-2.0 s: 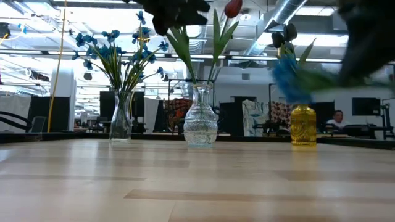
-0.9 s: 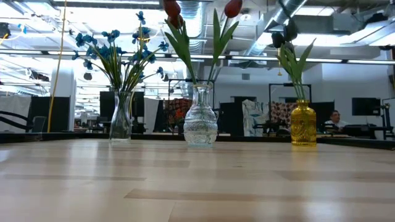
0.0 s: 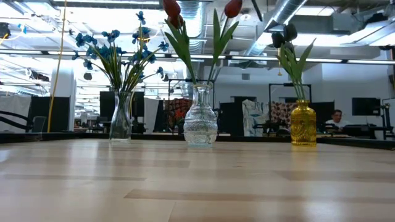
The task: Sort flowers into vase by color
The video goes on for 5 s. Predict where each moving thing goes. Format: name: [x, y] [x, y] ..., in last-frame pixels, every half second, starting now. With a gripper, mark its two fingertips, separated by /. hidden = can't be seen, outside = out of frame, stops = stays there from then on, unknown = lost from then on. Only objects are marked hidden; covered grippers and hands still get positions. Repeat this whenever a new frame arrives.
blue flower with green stem: [257, 10] [262, 13] [244, 17] [238, 17] [233, 17] [212, 15] [167, 12] [140, 21] [139, 29] [143, 35] [141, 39]
robot's left gripper: outside outside outside outside outside outside outside outside [148, 26]/[148, 26] [150, 43]/[151, 43] [146, 44]/[146, 44]
robot's right gripper: outside outside outside outside outside outside outside [267, 10]/[267, 17] [265, 26]/[265, 32] stops

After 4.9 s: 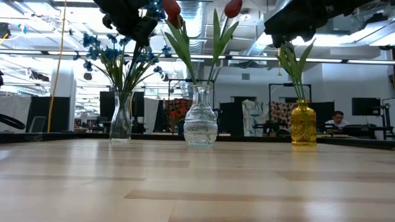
blue flower with green stem: [142, 38] [139, 41] [135, 44] [132, 48] [132, 53] [133, 57] [134, 59] [134, 61] [134, 61] [131, 60] [130, 60]
robot's left gripper: [148, 44]/[148, 44] [144, 43]/[144, 43] [139, 46]/[139, 46] [134, 51]/[135, 51] [131, 56]/[134, 56] [130, 59]/[139, 60] [136, 48]/[145, 48] [127, 50]/[135, 52] [125, 52]/[134, 53] [115, 36]/[122, 36] [101, 20]/[106, 19]
robot's right gripper: [265, 26]/[265, 32] [265, 26]/[265, 32] [265, 26]/[265, 32] [265, 26]/[265, 32] [265, 26]/[265, 32] [265, 26]/[265, 32] [265, 26]/[265, 32] [265, 26]/[265, 32] [265, 25]/[265, 31] [270, 14]/[270, 21] outside

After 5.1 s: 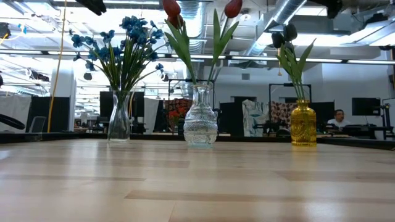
robot's left gripper: [100, 16]/[104, 14] [120, 21]/[120, 20] [108, 21]/[108, 21] [101, 35]/[101, 35] [107, 49]/[107, 49] [107, 50]/[107, 50] [107, 51]/[107, 51] [107, 51]/[107, 51] [106, 56]/[106, 56] stops
robot's right gripper: outside [306, 13]/[306, 14] [299, 38]/[298, 39] [295, 53]/[295, 54] [301, 56]/[300, 56] [302, 61]/[302, 62] [301, 62]/[300, 63] [308, 57]/[308, 58] [308, 63]/[307, 64] stops

